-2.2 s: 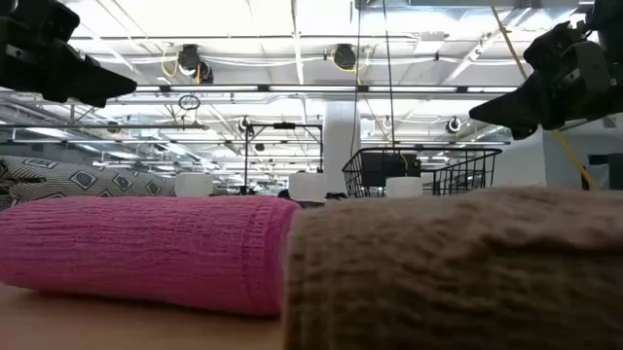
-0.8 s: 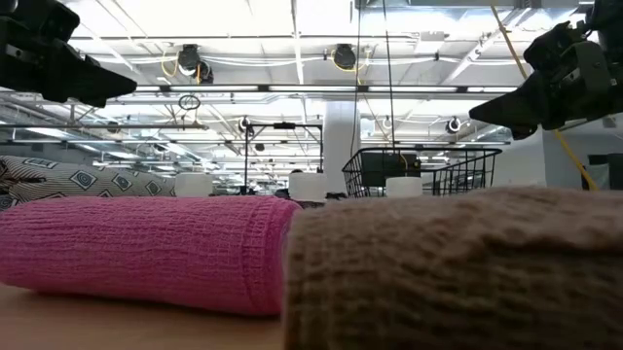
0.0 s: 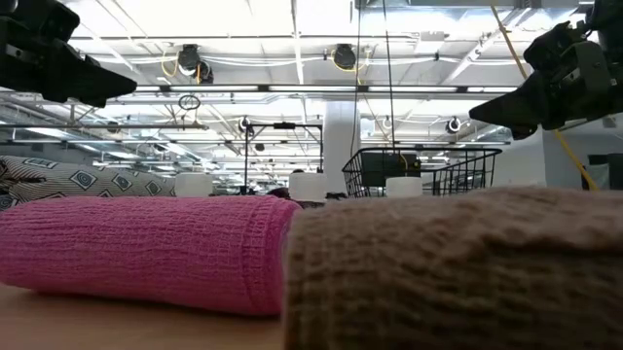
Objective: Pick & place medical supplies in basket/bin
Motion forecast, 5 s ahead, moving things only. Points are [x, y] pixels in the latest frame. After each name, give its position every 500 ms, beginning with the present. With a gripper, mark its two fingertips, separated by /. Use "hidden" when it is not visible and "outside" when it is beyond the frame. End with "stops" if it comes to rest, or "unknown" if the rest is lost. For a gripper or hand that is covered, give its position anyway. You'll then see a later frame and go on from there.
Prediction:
robot's left gripper: [138, 88]/[132, 85] [138, 88]/[132, 85] [138, 88]/[132, 85] [138, 88]/[132, 85] [138, 88]/[132, 85] [139, 86]/[134, 83] [143, 28]/[138, 17] [143, 27]/[138, 16] [146, 38]/[142, 25] [150, 62]/[139, 3] [66, 188]/[97, 152]

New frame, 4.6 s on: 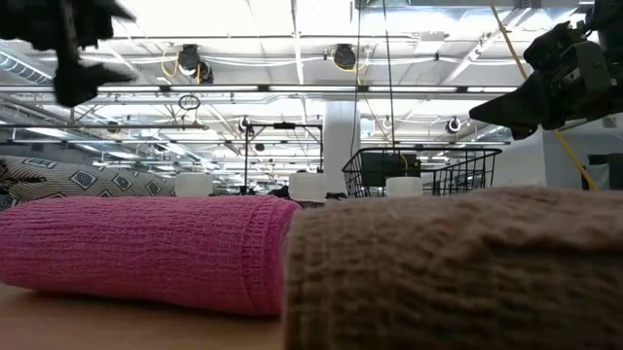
grey patterned cloth roll: [78, 193] [78, 193] [82, 196] [93, 184] [103, 171] [124, 138] [185, 54] [231, 41] [265, 40] [293, 54] [336, 60]
robot's left gripper: [135, 88]/[135, 29] [65, 199]/[99, 164] [78, 231]/[113, 192] [88, 256]/[117, 222] [107, 236]/[115, 225] [163, 141]/[167, 127] [210, 54]/[210, 40] [260, 8]/[255, 2] outside [305, 31]/[301, 24] [359, 44]/[356, 38]
robot's right gripper: [474, 121]/[474, 121] [474, 121]/[474, 121] [474, 121]/[474, 121] [474, 121]/[474, 121] [474, 121]/[474, 121] [474, 121]/[474, 121] [474, 121]/[474, 121] [474, 118]/[474, 118] [470, 88]/[470, 88] [469, 82]/[468, 82] [458, 34]/[451, 55]

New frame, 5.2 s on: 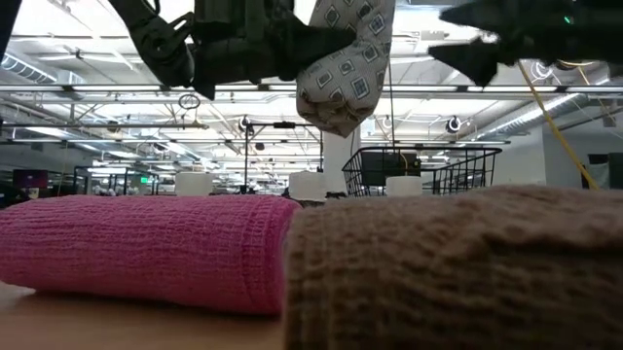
grey patterned cloth roll: [347, 60] [336, 47] [332, 38] [336, 42] [345, 50] [347, 51] [333, 37] [287, 2] [289, 5] [303, 13] [316, 20]
robot's left gripper: [357, 44]/[354, 38] [348, 11]/[341, 2] outside [346, 11]/[339, 3] [356, 38]/[355, 31] [359, 18]/[355, 9] outside outside outside outside outside
robot's right gripper: [439, 17]/[431, 49] outside/[382, 13] outside outside outside outside/[334, 4] outside/[333, 3] outside outside outside outside

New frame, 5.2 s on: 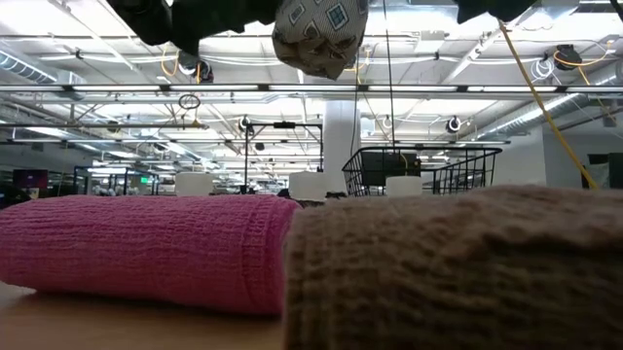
grey patterned cloth roll: [321, 23] [329, 28] [337, 33] [334, 34] [346, 29] [373, 33] [388, 78] [394, 139] [401, 157] [403, 164] [404, 164]
robot's left gripper: outside outside [345, 3]/outside outside outside outside outside [300, 16]/outside [299, 23]/[297, 6] stops
robot's right gripper: outside outside outside outside outside outside [377, 72]/[378, 74] [375, 119]/[375, 123] [383, 148]/[385, 154] [387, 159]/[397, 164] [385, 156]/[396, 159]

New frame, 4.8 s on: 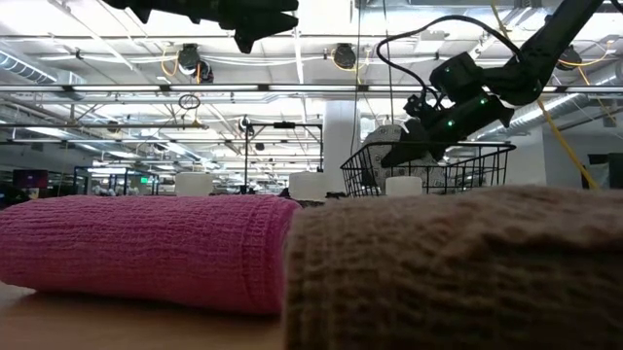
grey patterned cloth roll: [404, 166] [405, 160] [407, 163] [402, 162] [398, 165] [400, 165] [425, 171] [424, 178] [421, 180] stops
black wire basket: [427, 185] [427, 185] [427, 185] [427, 185] [427, 185] [432, 183] [446, 179] [453, 180] stops
robot's left gripper: [299, 23]/[297, 6] [299, 24]/[297, 7] [299, 26]/[297, 8] [298, 26]/[297, 9] [298, 26]/[297, 9] [298, 26]/[297, 8] [297, 32]/[298, 16] stops
robot's right gripper: [386, 160]/[397, 164] [392, 150]/[406, 157] [400, 157]/[415, 155] [396, 160]/[410, 164] [394, 165]/[406, 168] [382, 138]/[383, 144] [403, 168]/[407, 177] [399, 165]/[410, 186] [400, 155]/[413, 175] [402, 118]/[412, 130] [391, 148]/[390, 147]

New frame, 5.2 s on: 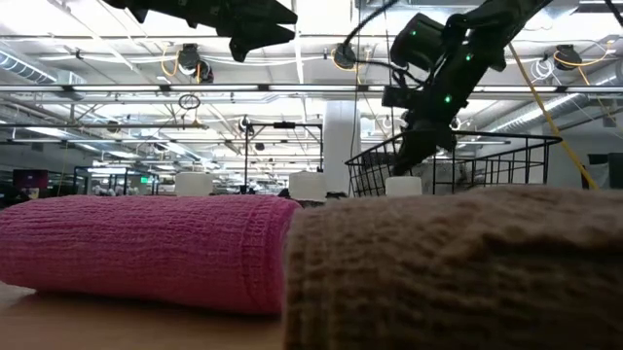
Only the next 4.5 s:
grey patterned cloth roll: [423, 185] [442, 189] [460, 193] [456, 192] [455, 192] [451, 192] [445, 192] [443, 192] stops
black wire basket: [453, 182] [454, 180] [455, 179] [447, 181] [447, 181] [443, 182] [438, 184] stops
robot's left gripper: [296, 37]/[297, 20] [296, 37]/[297, 21] [296, 37]/[297, 21] [296, 38]/[297, 20] [296, 37]/[297, 20] [296, 37]/[297, 20] [294, 45]/[294, 27] [268, 61]/[264, 44] [114, 142]/[113, 133] [125, 187]/[123, 169]
robot's right gripper: [399, 168]/[399, 167] [443, 182]/[443, 182] [447, 195]/[447, 195] [442, 186]/[442, 186] [432, 116]/[432, 116] [491, 147]/[491, 147] [462, 144]/[462, 144] [455, 92]/[455, 92] [448, 49]/[448, 49] [443, 46]/[443, 46]

